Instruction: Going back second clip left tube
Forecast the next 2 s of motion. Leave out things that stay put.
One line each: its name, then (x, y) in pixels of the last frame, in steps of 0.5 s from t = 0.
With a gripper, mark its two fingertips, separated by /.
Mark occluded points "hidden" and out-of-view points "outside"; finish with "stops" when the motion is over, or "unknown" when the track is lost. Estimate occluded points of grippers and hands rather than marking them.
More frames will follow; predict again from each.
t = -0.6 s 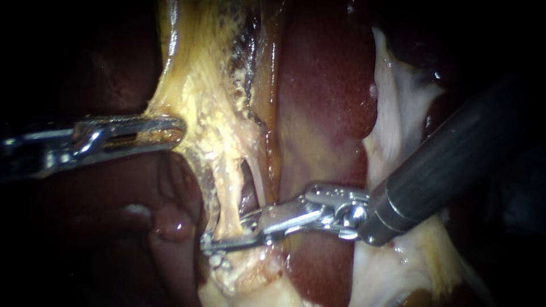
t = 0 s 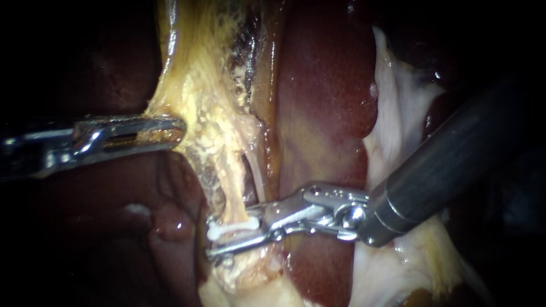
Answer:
yellowish gallbladder with duct and artery: (220, 115) (220, 115) (221, 115) (228, 114) (237, 113)
left gripper: (186, 129)/(183, 140) (186, 130)/(183, 141) (186, 131)/(183, 142) (198, 130)/(195, 141) (213, 127)/(211, 138)
right gripper: (211, 220)/(208, 254) (248, 193)/(252, 236) (286, 166)/(295, 218) (305, 150)/(317, 208) (311, 142)/(323, 204)

